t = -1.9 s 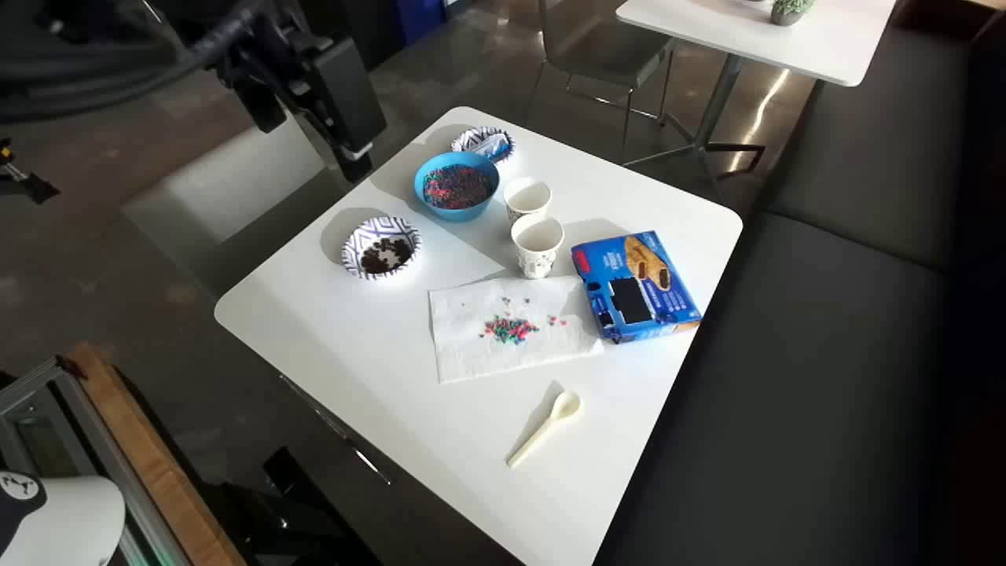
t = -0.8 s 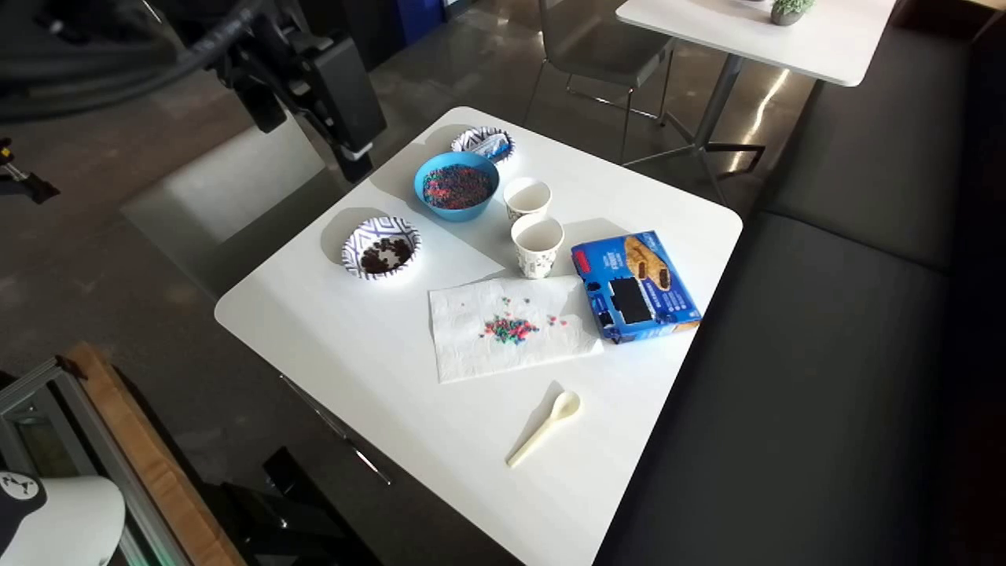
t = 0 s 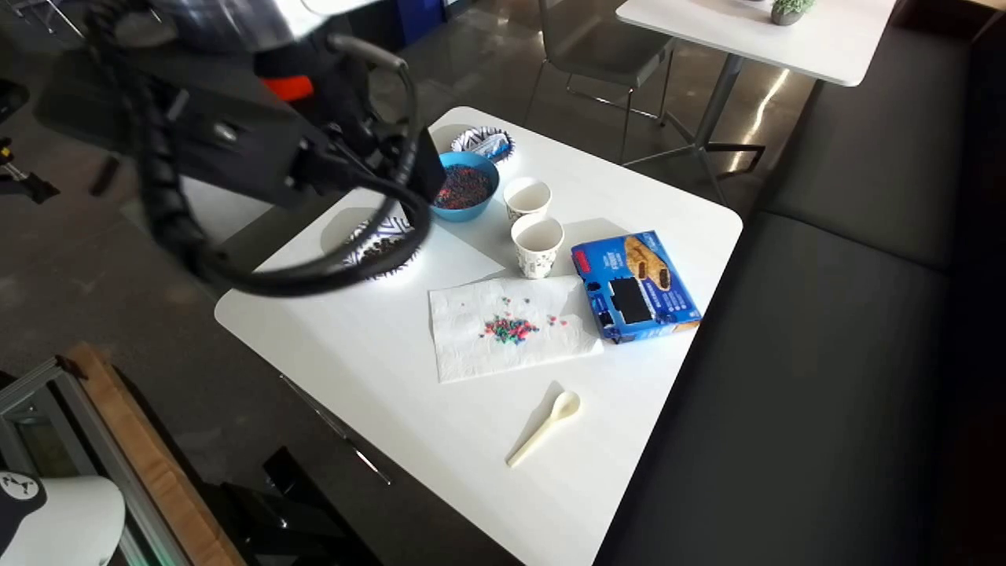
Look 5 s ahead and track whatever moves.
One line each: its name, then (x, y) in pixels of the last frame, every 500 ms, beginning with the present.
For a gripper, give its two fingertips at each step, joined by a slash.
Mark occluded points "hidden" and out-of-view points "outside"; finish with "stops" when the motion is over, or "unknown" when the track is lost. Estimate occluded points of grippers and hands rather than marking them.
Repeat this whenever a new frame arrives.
gripper: (417, 218)/(333, 192) (465, 282)/(389, 283) (497, 318)/(435, 327) (508, 324)/(449, 335) (498, 314)/(441, 328) (488, 321)/(437, 337) (473, 314)/(427, 334) (462, 319)/(420, 341) (460, 325)/(426, 342) (467, 323)/(429, 342) (468, 327)/(436, 341)

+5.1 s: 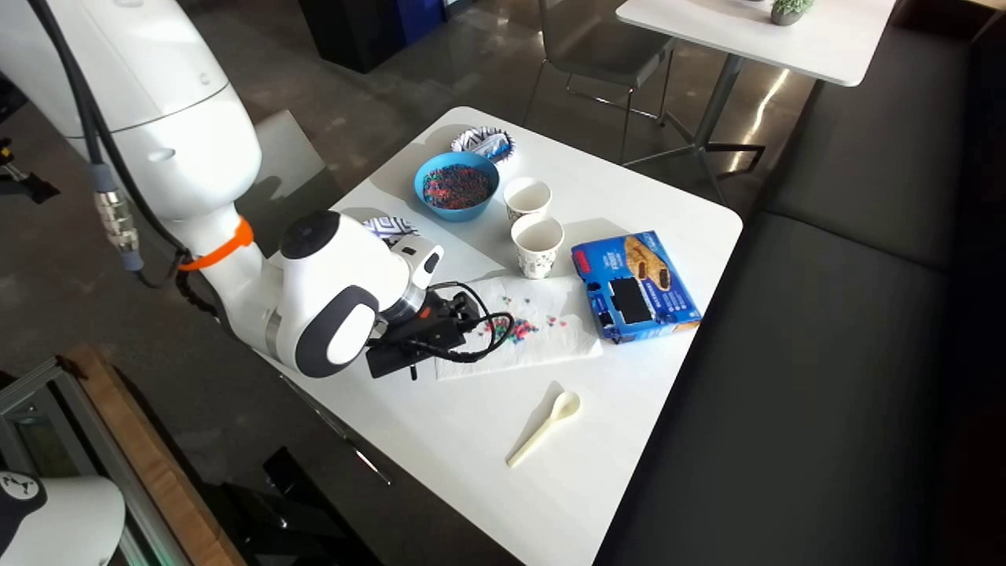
white paper napkin: (512, 327) (507, 321) (503, 322) (494, 325) (484, 328) (469, 327) (451, 324) (445, 321) (452, 323) (461, 326) (468, 327)
pile of colourful cereal: (509, 329) (500, 324) (495, 329) (483, 332) (473, 335) (457, 335) (438, 332) (434, 329) hidden (453, 340) (456, 339)
gripper: (468, 326)/(437, 339) (460, 317)/(439, 327) (452, 318)/(437, 325) (440, 316)/(429, 322) (426, 316)/(421, 318) (411, 310)/(404, 312) (390, 303)/(383, 305) (399, 306)/(392, 307) (415, 316)/(413, 316) (436, 324)/(435, 324) (441, 325)/(440, 325)

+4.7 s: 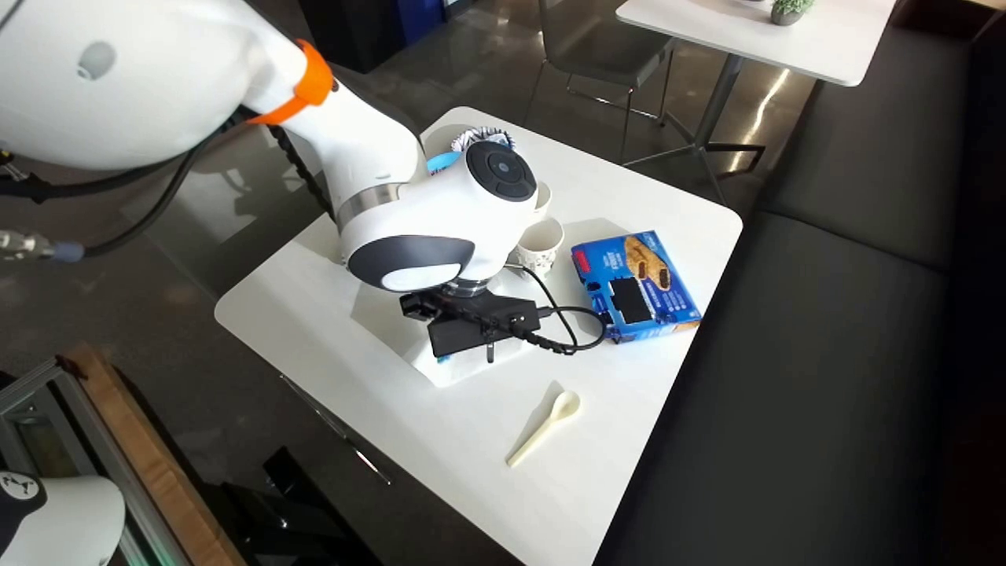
white paper napkin: (465, 327) (471, 328) (477, 328) (485, 327) (490, 325) (493, 325) stops
pile of colourful cereal: (453, 340) (459, 339) (465, 338) (476, 335) (479, 335) (479, 335) hidden hidden hidden hidden hidden
gripper: (437, 323)/(436, 323) (450, 324)/(449, 324) (449, 318)/(448, 318) (471, 319)/(470, 319) (484, 318)/(483, 319) (489, 319)/(488, 319) (503, 314)/(502, 314) (512, 316)/(511, 316) (521, 313)/(511, 321) (531, 304)/(507, 325) (538, 303)/(516, 323)

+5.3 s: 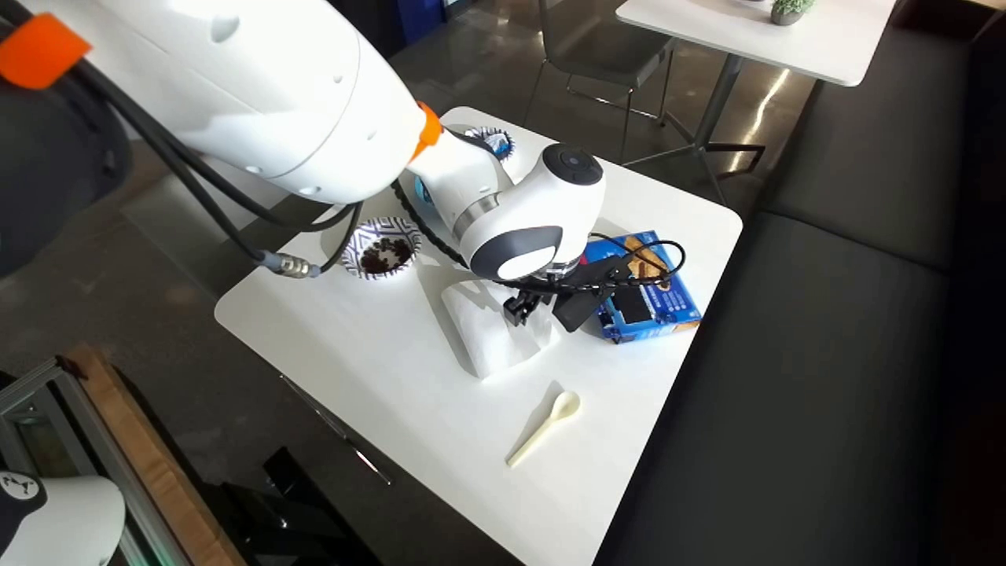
white paper napkin: (498, 322) (498, 322) (497, 321) (495, 320) (493, 319) (482, 324) (461, 343) stops
gripper: (544, 303)/(521, 324) (549, 303)/(527, 323) (561, 294)/(535, 318) (568, 286)/(540, 309) (565, 261)/(524, 284) (507, 276)/(457, 286) (475, 298)/(423, 303) (478, 291)/(427, 301) (498, 259)/(452, 281) (508, 230)/(467, 260) (517, 245)/(494, 265)

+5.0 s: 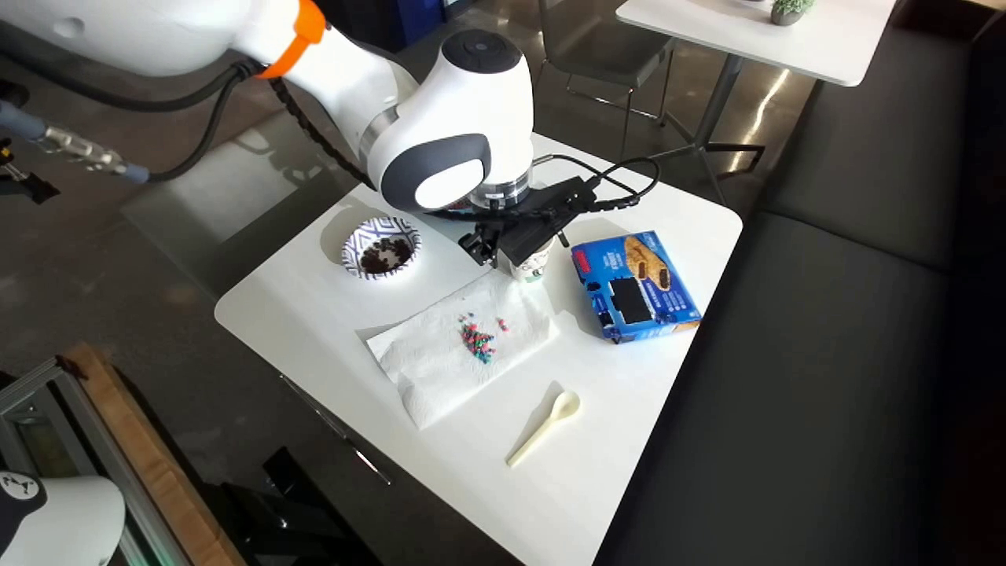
patterned white paper cup: (530, 250) (530, 250) (532, 249) (545, 241) (557, 235) stops
gripper: (517, 245)/(494, 265) (523, 247)/(503, 267) (521, 254)/(513, 264) (535, 244)/(534, 245) (550, 243)/(549, 244) (550, 244)/(543, 252) (553, 214)/(528, 242) (532, 244)/(487, 270) (469, 281)/(423, 307) (480, 282)/(438, 315) (461, 295)/(419, 331)

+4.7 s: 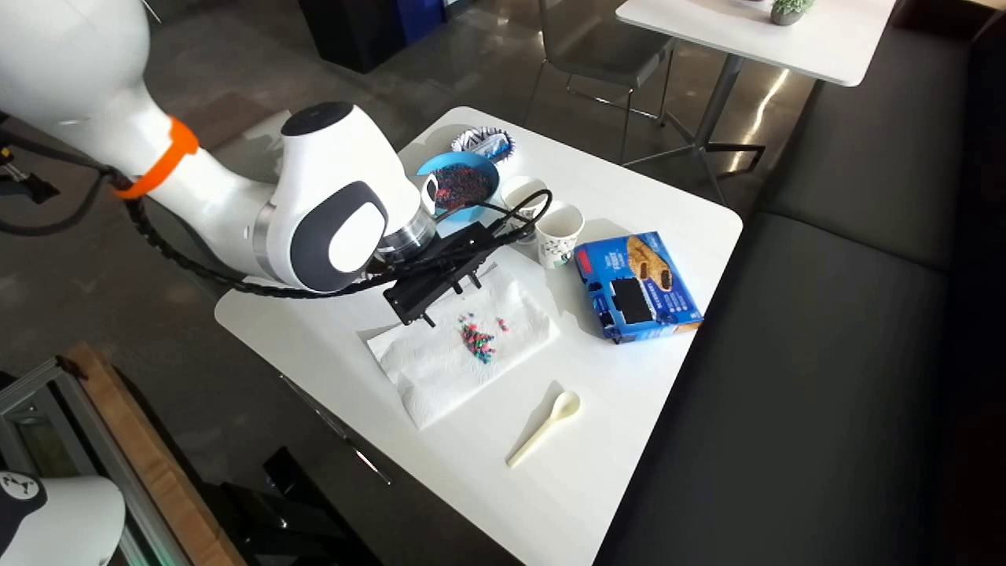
gripper: (474, 285)/(434, 321) (452, 303)/(409, 339) (422, 345)/(378, 378) (424, 361)/(382, 393) (432, 350)/(391, 382) (437, 348)/(399, 378) (436, 339)/(400, 369) (431, 339)/(400, 365) (420, 345)/(387, 371) (412, 349)/(380, 374) (414, 339)/(379, 368)

